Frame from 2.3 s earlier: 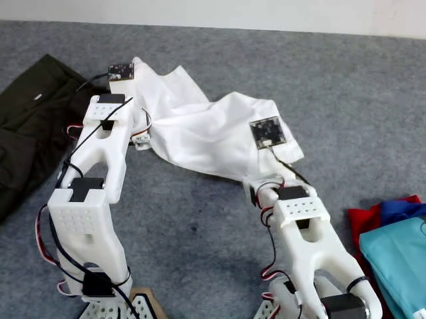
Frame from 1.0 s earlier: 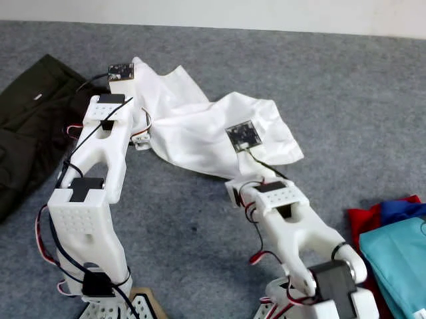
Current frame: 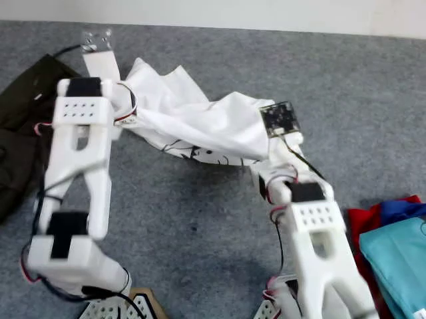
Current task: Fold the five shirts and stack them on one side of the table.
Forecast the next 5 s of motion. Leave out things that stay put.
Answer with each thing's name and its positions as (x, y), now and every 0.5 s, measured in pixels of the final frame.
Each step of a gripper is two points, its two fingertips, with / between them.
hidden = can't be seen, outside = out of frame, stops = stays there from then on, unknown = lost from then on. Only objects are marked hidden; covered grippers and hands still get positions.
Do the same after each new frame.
white printed T-shirt: (198, 122) (177, 136) (160, 153) (160, 177) (162, 174) (153, 163) (136, 161) (130, 159) stops
left gripper: (117, 106)/(123, 108) (66, 103)/(74, 104) (22, 104)/(30, 103) (6, 120)/(9, 120) (2, 94)/(8, 92) (26, 64)/(35, 63) (65, 51)/(72, 52) (65, 56)/(84, 57) (54, 99)/(95, 86) (61, 145)/(110, 122) (75, 181)/(121, 157)
right gripper: (264, 159)/(272, 157) (278, 164)/(290, 161) (294, 168)/(310, 164) (316, 172)/(334, 165) (311, 151)/(329, 145) (289, 131)/(304, 126) (269, 121)/(279, 118) (245, 135)/(258, 130) (224, 159)/(242, 151) (220, 169)/(236, 162) (226, 173)/(237, 167)

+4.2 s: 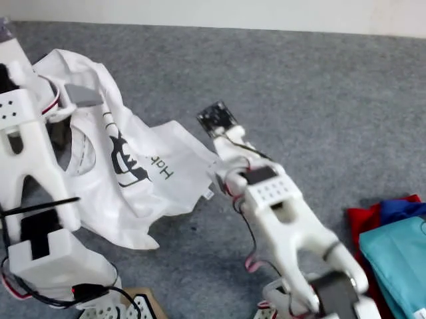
white printed T-shirt: (128, 158) (129, 159) (130, 159) (152, 159) (164, 162) (167, 162) (169, 163) (170, 163) (163, 162) (158, 165) (158, 166)
left gripper: (53, 123)/(103, 101) (67, 159)/(114, 136) (80, 195)/(126, 171) (83, 203)/(128, 179) (80, 196)/(128, 171) (85, 200)/(125, 181) (91, 207)/(122, 197) (97, 214)/(118, 213) (89, 214)/(99, 214) (79, 216)/(88, 218) (79, 222)/(88, 224)
right gripper: (216, 167)/(236, 158) (223, 171)/(237, 164) (229, 174)/(237, 170) (270, 196)/(277, 194) (280, 211)/(289, 208) (280, 214)/(292, 210) (279, 215)/(296, 211) (279, 217)/(300, 211) (268, 222)/(288, 215) (243, 248)/(254, 232) (237, 257)/(244, 243)

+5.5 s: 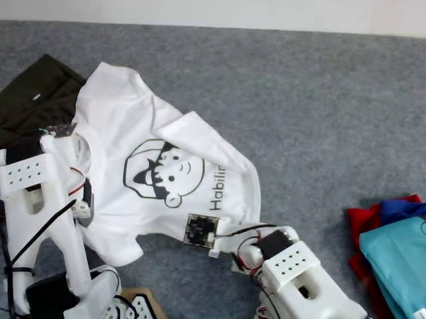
white printed T-shirt: (158, 166) (143, 158) (126, 145) (148, 129) (170, 113) (191, 96) (188, 120) (186, 144) (183, 167) stops
left gripper: (79, 222)/(87, 223) (64, 174)/(72, 174) (45, 143)/(54, 143) (61, 106)/(72, 104) (77, 69)/(90, 65) (93, 32)/(109, 26) (102, 81)/(117, 77) (111, 130)/(126, 127) (120, 179)/(134, 178) (122, 162)/(134, 161) (124, 145)/(134, 145)
right gripper: (240, 250)/(244, 243) (238, 214)/(244, 207) (232, 169)/(240, 163) (258, 134)/(266, 130) (284, 100)/(293, 96) (311, 65)/(320, 63) (290, 97)/(299, 94) (270, 128)/(278, 124) (249, 159)/(258, 155) (256, 155)/(264, 151) (263, 151)/(271, 147)

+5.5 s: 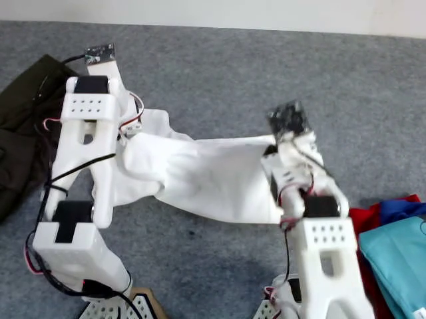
left gripper: (126, 128)/(134, 128) (129, 124)/(137, 124) (126, 133)/(145, 122) (116, 160)/(162, 124) (106, 188)/(178, 126) (105, 197)/(178, 134) (101, 196)/(174, 141) (94, 182)/(134, 158) (89, 185)/(104, 180) (92, 186)/(115, 182) (94, 178)/(110, 177)
right gripper: (270, 146)/(278, 143) (269, 139)/(277, 137) (266, 140)/(277, 138) (263, 154)/(280, 150) (260, 167)/(283, 163) (256, 169)/(281, 164) (254, 171)/(280, 165) (254, 174)/(280, 168) (254, 175)/(280, 169) stops

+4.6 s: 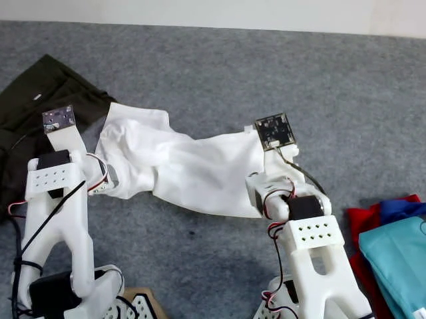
left gripper: (93, 186)/(118, 181) (95, 176)/(109, 175) (100, 185)/(117, 183) (104, 191)/(119, 189) (88, 193)/(99, 191) (76, 195)/(89, 191) (85, 196)/(105, 192) (94, 197)/(122, 192) (101, 198)/(125, 193) (106, 197)/(118, 195) (106, 197)/(116, 195)
right gripper: (254, 175)/(280, 169) (252, 179)/(278, 173) (252, 179)/(278, 173) (252, 179)/(278, 173) (252, 179)/(278, 173) (253, 182)/(278, 175) (254, 189)/(279, 181) (256, 196)/(280, 188) (256, 201)/(281, 191) (257, 204)/(281, 195) (260, 211)/(282, 203)

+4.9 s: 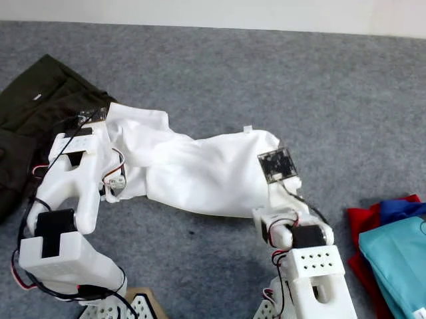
white printed T-shirt: (188, 166) (188, 166) (187, 168) (183, 167) (178, 168) (175, 169) (175, 169) (175, 169) (176, 168) stops
left gripper: (106, 197)/(116, 195) (106, 197)/(116, 195) (106, 197)/(116, 195) (89, 196)/(98, 194) (67, 196)/(82, 193) (59, 189)/(77, 187) (80, 178)/(90, 178) (111, 180)/(119, 182) (109, 156)/(118, 157) (112, 133)/(123, 133) (121, 126)/(143, 124)
right gripper: (261, 210)/(284, 203) (256, 213)/(276, 205) (261, 214)/(271, 211) (275, 207)/(282, 206) (276, 208)/(284, 206) (276, 209)/(287, 207) (278, 209)/(294, 207) stops

